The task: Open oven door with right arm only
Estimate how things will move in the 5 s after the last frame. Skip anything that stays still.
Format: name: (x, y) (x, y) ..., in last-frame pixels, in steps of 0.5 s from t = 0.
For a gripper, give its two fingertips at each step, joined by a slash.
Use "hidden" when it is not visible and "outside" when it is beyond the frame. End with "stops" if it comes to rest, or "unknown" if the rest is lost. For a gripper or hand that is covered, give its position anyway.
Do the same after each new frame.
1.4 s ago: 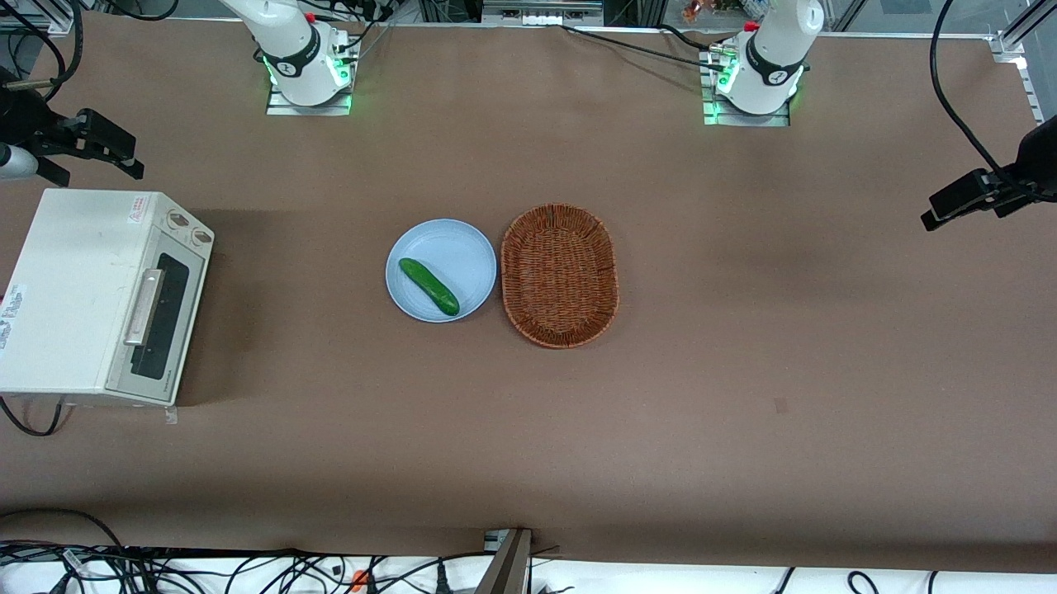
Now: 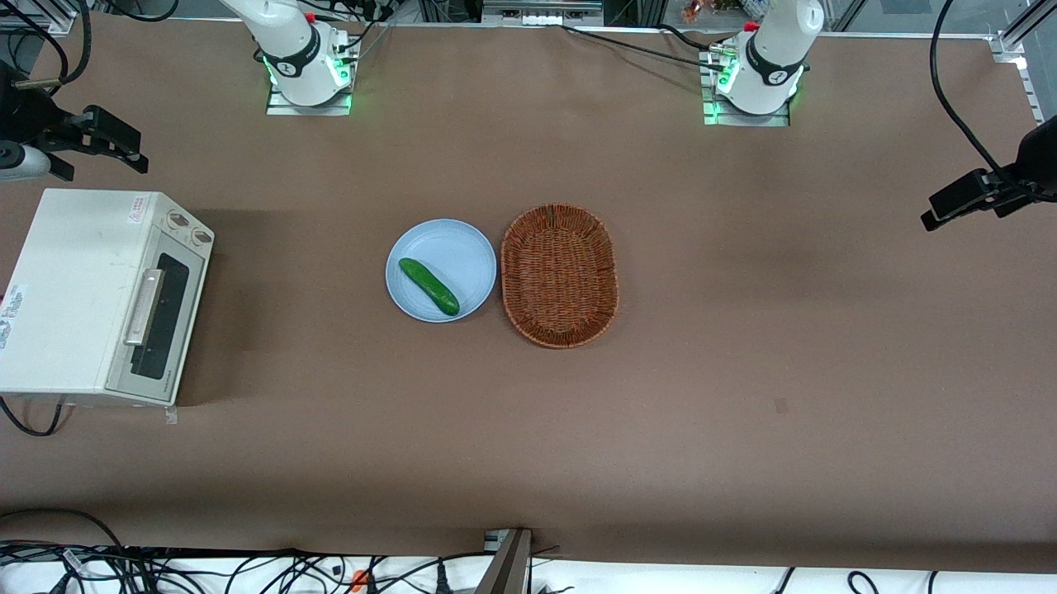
oven door with glass window: (155, 318) (155, 318) (155, 318) (155, 318) (155, 318) (155, 318) (157, 319) (181, 320) (206, 325) (225, 329) (228, 332)
left gripper: (145, 170)/(145, 160) (144, 172)/(144, 162) (135, 218)/(135, 188) (138, 272)/(139, 247) (144, 305)/(147, 283) (144, 318)/(146, 297) (149, 319)/(152, 301) (199, 324)/(201, 313) (245, 337)/(247, 327) (284, 345)/(286, 337) (293, 332)/(296, 323)

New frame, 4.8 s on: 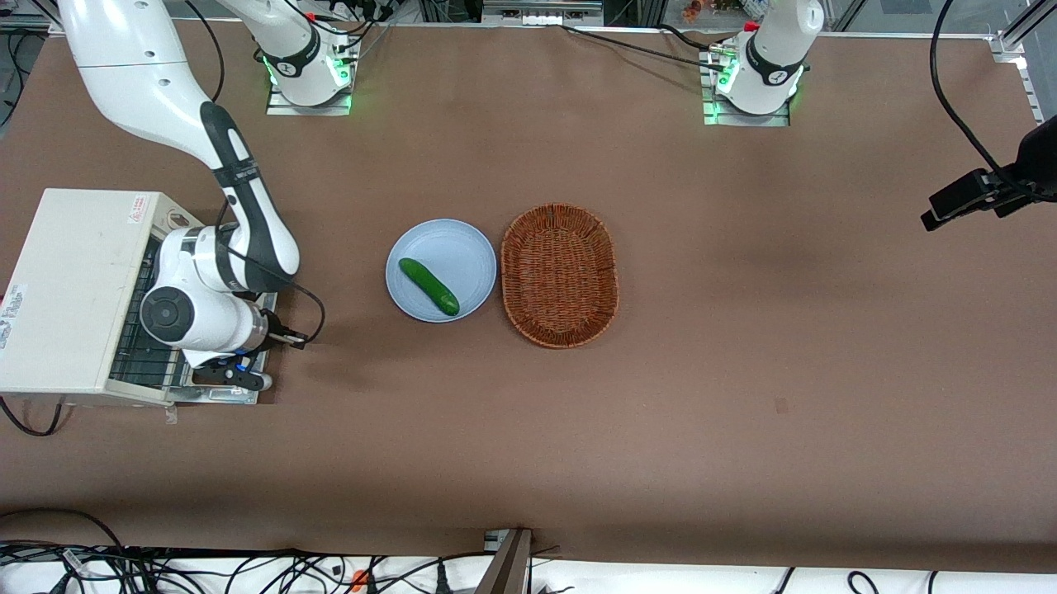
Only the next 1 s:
left gripper: (302, 346)/(306, 338) (271, 300)/(274, 291) (240, 254)/(242, 243)

